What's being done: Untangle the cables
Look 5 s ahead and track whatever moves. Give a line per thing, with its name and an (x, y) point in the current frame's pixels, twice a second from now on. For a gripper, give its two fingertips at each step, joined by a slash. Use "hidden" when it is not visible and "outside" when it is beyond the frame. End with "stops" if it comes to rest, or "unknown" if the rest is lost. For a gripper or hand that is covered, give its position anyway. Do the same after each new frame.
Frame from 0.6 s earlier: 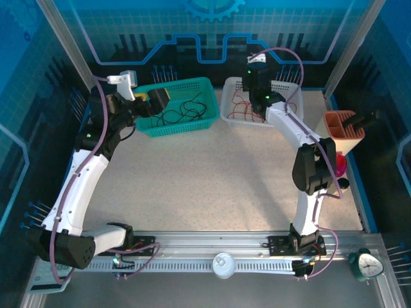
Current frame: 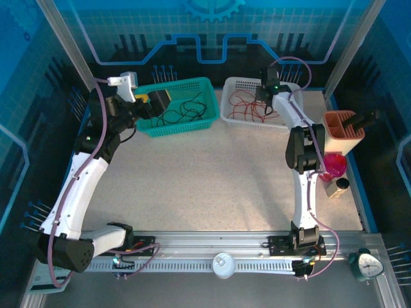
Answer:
robot's left gripper: (147, 96)/(167, 93) (150, 98)/(170, 95) (148, 98)/(168, 95) (135, 105)/(153, 95) (114, 127)/(119, 107) (121, 127)/(122, 109) (124, 121)/(125, 108) (125, 102)/(125, 101) (150, 41)/(150, 41) (180, 47)/(180, 47) (194, 66)/(194, 66)
robot's right gripper: (265, 95)/(266, 95) (260, 101)/(274, 104) (267, 88)/(288, 94) (245, 85)/(265, 90) (213, 129)/(233, 126) (223, 129)/(244, 126) (230, 129)/(252, 126) (232, 131)/(254, 128) (231, 131)/(254, 127) (238, 127)/(261, 125) (245, 130)/(268, 128)

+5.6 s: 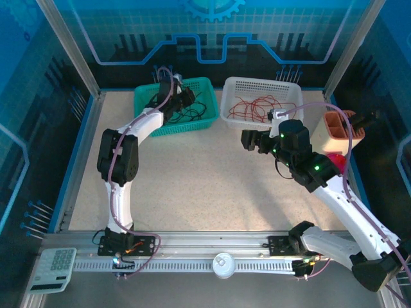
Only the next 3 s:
robot's left gripper: (192, 96)/(192, 96) (189, 100)/(190, 98) (175, 100)/(186, 83) (156, 94)/(175, 84) (138, 128)/(161, 125) (119, 143)/(142, 137) (127, 147)/(149, 144)
robot's right gripper: (246, 131)/(269, 130) (245, 132)/(268, 131) (245, 132)/(268, 131) (251, 131)/(275, 131) (269, 138)/(294, 141) (270, 147)/(293, 146) (267, 151)/(289, 148)

